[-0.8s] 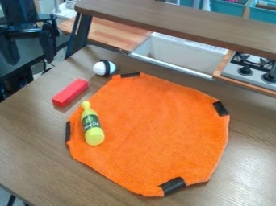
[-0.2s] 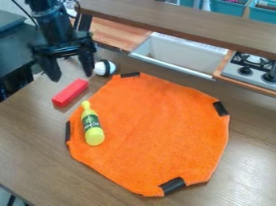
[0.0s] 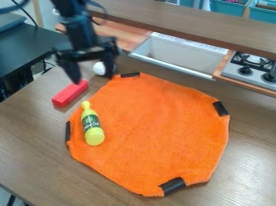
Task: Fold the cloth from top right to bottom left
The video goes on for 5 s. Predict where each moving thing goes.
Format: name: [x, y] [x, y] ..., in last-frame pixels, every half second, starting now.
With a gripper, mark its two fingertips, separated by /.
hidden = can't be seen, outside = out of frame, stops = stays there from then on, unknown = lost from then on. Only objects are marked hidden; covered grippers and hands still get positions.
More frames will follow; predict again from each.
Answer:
orange cloth: [150, 132] [150, 132] [150, 132] [150, 132] [150, 132] [150, 132] [151, 131] [150, 132] [142, 133] [134, 137] [127, 134]
black robot gripper: [77, 84]/[110, 79] [129, 91]/[161, 87] [174, 99]/[206, 95] [194, 102]/[224, 99] [205, 106]/[235, 103] [211, 114]/[238, 112] [212, 116]/[229, 115] [207, 107]/[217, 105] [181, 101]/[190, 98] [143, 100]/[152, 97] [111, 96]/[121, 93]

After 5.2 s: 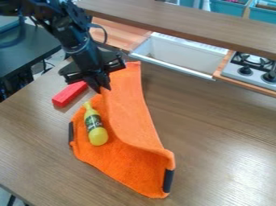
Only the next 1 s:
orange cloth: [123, 132] [114, 134] [110, 138]
black robot gripper: [100, 93]/[110, 90] [74, 108]/[85, 106] [60, 117]/[74, 115]

